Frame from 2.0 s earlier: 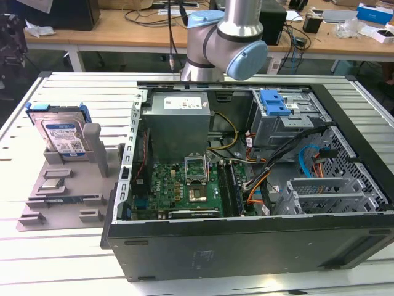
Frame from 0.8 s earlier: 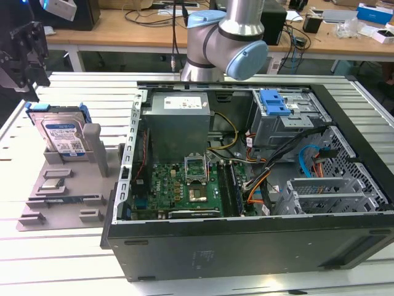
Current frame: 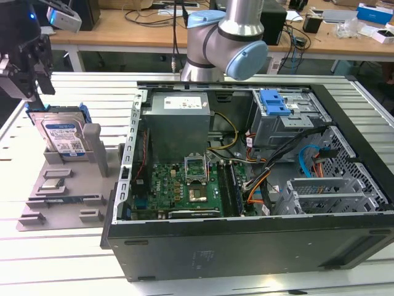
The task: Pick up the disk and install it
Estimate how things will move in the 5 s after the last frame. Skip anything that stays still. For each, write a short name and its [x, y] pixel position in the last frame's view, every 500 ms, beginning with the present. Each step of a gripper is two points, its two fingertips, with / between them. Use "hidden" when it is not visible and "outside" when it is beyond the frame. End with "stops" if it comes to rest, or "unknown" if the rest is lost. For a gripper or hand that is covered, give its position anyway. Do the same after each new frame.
gripper: [43, 96]/[33, 111] [45, 101]/[36, 115] [48, 104]/[39, 118] [51, 108]/[43, 123] [53, 113]/[45, 127] [55, 117]/[48, 131] [55, 119]/[49, 133] [55, 119]/[49, 133] [54, 122]/[50, 131] stops

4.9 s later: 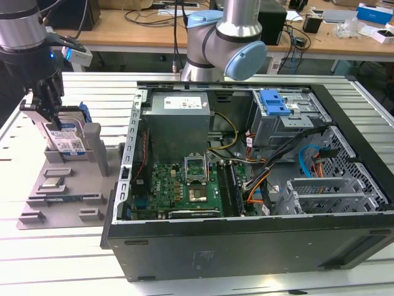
hard disk in blue caddy: [64, 133] [64, 132] [62, 127] [61, 123] [59, 119] [56, 114] [54, 107] [51, 100] [49, 94] [47, 88] [46, 83]
gripper: [54, 122]/[50, 131] [54, 122]/[50, 130] [52, 116]/[48, 125] [51, 112]/[47, 120] [49, 106]/[44, 115] [46, 98]/[41, 107] [43, 91]/[38, 99] [40, 85]/[35, 93] [38, 79]/[33, 87] [37, 72]/[32, 80] [36, 67]/[31, 74]

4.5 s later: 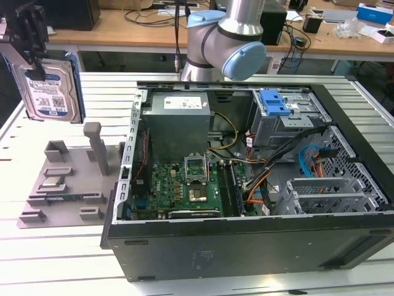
hard disk in blue caddy: [47, 88] [46, 83] [45, 78] [44, 73] [41, 65] [38, 57] [35, 49] [33, 40] [30, 32] [27, 24] [32, 24]
gripper: [37, 72]/[32, 80] [36, 67]/[31, 74] [35, 62]/[29, 70] [32, 55]/[26, 62] [28, 46]/[22, 53] [25, 38]/[18, 46] [21, 30]/[14, 37] [17, 19]/[9, 26] [11, 7]/[4, 14] outside outside/[3, 4]

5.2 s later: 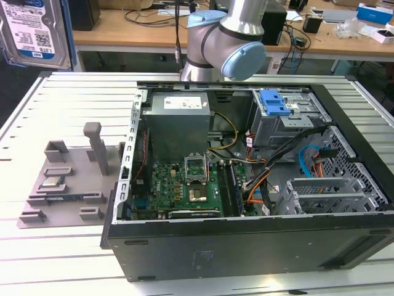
hard disk in blue caddy: [33, 23] [50, 24] [66, 24] [83, 24] [102, 24] [119, 24] [135, 24] [150, 24] [165, 25] [180, 25] [194, 25]
gripper: outside/[9, 4] outside/[28, 5] outside/[53, 5] outside/[69, 6] [91, 0]/[87, 6] [108, 1]/[104, 7] [122, 1]/[120, 7] [137, 2]/[135, 8] [156, 3]/[155, 9] [171, 3]/[171, 9] [186, 4]/[186, 10]

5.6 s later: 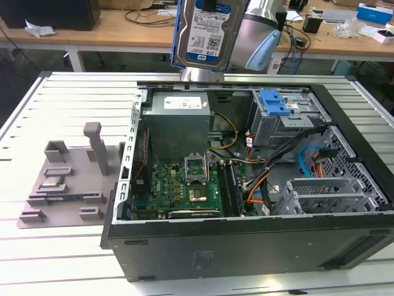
hard disk in blue caddy: [209, 26] [209, 28] [210, 30] [211, 31] [212, 33] [212, 35] [213, 36] [214, 38] [214, 40] [215, 42] [216, 44]
gripper: [202, 5]/[203, 10] [202, 6]/[204, 12] [203, 8]/[205, 15] [204, 10]/[205, 16] [204, 11]/[206, 18] [205, 13]/[206, 19] [205, 14]/[207, 21] [206, 15]/[207, 22] [206, 17]/[208, 24] [207, 19]/[209, 26] [208, 21]/[209, 29]

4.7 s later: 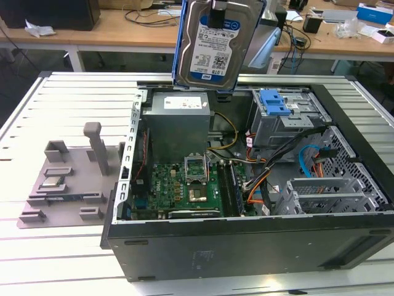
hard disk in blue caddy: [215, 43] [217, 46] [218, 48] [219, 50] [220, 52] [220, 54] [221, 56] [222, 59] [225, 65] [227, 70] [228, 74]
gripper: [207, 20]/[209, 27] [208, 22]/[210, 30] [209, 24]/[211, 32] [209, 26]/[212, 34] [210, 28]/[212, 37] [211, 30]/[213, 39] [212, 32]/[214, 41] [213, 34]/[215, 43] [215, 41]/[218, 51] [217, 46]/[220, 57] [218, 49]/[221, 60]

